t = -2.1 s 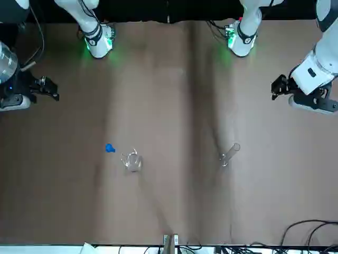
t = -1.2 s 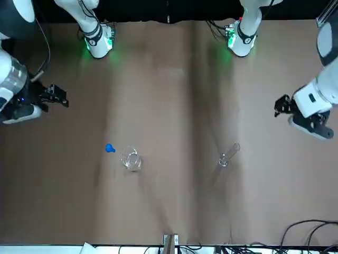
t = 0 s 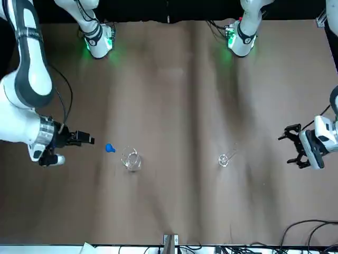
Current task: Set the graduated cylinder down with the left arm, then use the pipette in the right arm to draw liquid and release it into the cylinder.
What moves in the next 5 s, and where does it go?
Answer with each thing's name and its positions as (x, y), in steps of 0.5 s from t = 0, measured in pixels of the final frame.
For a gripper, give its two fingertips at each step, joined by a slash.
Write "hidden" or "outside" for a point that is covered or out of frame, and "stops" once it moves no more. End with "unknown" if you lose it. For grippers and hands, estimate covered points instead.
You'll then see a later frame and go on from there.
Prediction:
left gripper: (94, 140)/(91, 143) (108, 147)/(106, 149) (113, 146)/(111, 149) (112, 147)/(110, 150) (112, 147)/(110, 150) (111, 147)/(109, 149) (110, 148)/(108, 150) (108, 149)/(107, 151) (106, 148)/(105, 151) (107, 145)/(106, 148) (109, 143)/(107, 147)
right gripper: (278, 139)/(287, 162) (259, 149)/(264, 171) (245, 149)/(248, 169) (235, 143)/(236, 163) (230, 141)/(231, 160) (225, 143)/(227, 163) (224, 147)/(226, 164) (224, 151)/(226, 163) (224, 152)/(226, 162) (224, 153)/(226, 161) (222, 155)/(223, 162)

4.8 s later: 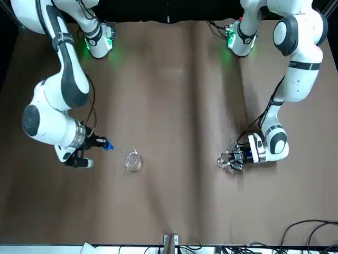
clear graduated cylinder: (228, 153) (224, 155) (210, 156) (187, 152) (176, 148) (170, 142) stops
left gripper: (108, 143)/(107, 147) (110, 143)/(107, 147) (115, 141)/(111, 145) (115, 142)/(111, 145) (116, 142)/(112, 146) (118, 142)/(113, 146) (117, 143)/(112, 147) stops
right gripper: (223, 154)/(225, 161) (219, 156)/(221, 163) (204, 157)/(205, 164) (184, 153)/(186, 160) (174, 147)/(175, 155) (169, 142)/(168, 150) (170, 142)/(169, 150) (170, 142)/(169, 150) (170, 142)/(169, 150) (170, 142)/(169, 150) (171, 140)/(171, 152)

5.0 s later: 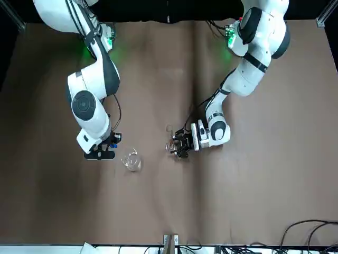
glass pipette with blue bulb: (123, 155) (123, 155) (123, 155) (123, 155) (123, 155) (123, 155) (123, 156) (124, 156) (122, 151) (121, 150) (119, 149)
left gripper: (115, 143)/(111, 147) (115, 143)/(111, 147) (115, 143)/(111, 147) (115, 144)/(111, 147) (115, 144)/(111, 148) (116, 144)/(112, 148) (117, 144)/(113, 148) (117, 144)/(113, 148) (115, 138)/(111, 142) (113, 136)/(109, 140) (111, 134)/(107, 138)
right gripper: (171, 140)/(171, 152) (173, 139)/(175, 160) (188, 150)/(191, 171) (205, 150)/(207, 173) (222, 145)/(225, 169) (236, 129)/(241, 148) (248, 109)/(251, 107) (260, 99)/(262, 95) (265, 99)/(266, 95) stops

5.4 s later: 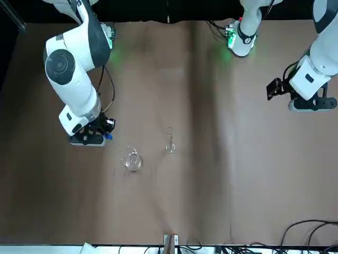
glass pipette with blue bulb: (118, 148) (118, 145) (120, 141) (127, 135) (138, 126) (147, 118) (154, 111) stops
left gripper: (110, 133)/(105, 137) (108, 130)/(104, 134) (110, 126)/(106, 130) (116, 120)/(111, 124) (126, 109)/(122, 113) (135, 101)/(131, 104) (143, 93)/(138, 97) (144, 92)/(139, 95) stops

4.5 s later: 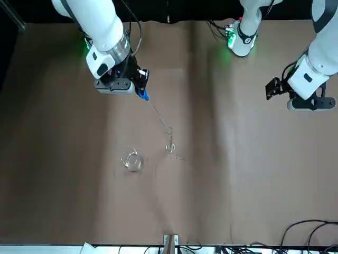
left gripper: (145, 93)/(140, 96) (145, 92)/(141, 95) (148, 92)/(143, 95) (148, 95)/(143, 98) (148, 97)/(143, 101) (148, 100)/(144, 103) (148, 100)/(144, 103) (148, 100)/(144, 103) (148, 98)/(143, 102) (147, 96)/(141, 100) (146, 93)/(139, 98)

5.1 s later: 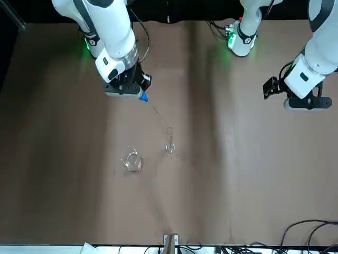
glass pipette with blue bulb: (155, 111) (148, 114) (138, 121) (127, 131) (121, 138) (118, 143) (120, 148) (123, 152) stops
left gripper: (145, 93)/(139, 98) (137, 97)/(132, 101) (126, 103)/(120, 108) (116, 113)/(111, 117) (113, 125)/(108, 128) (112, 131)/(107, 134) (114, 137)/(109, 140) (117, 142)/(112, 144) (119, 143)/(114, 146) stops
right gripper: (265, 99)/(266, 94) (266, 99)/(267, 94) (266, 99)/(267, 94) (265, 97)/(266, 92) (263, 96)/(264, 91) (262, 96)/(263, 91) (257, 97)/(257, 92) (247, 97)/(247, 92) (233, 100)/(232, 95) (221, 106)/(219, 101) (219, 113)/(217, 107)

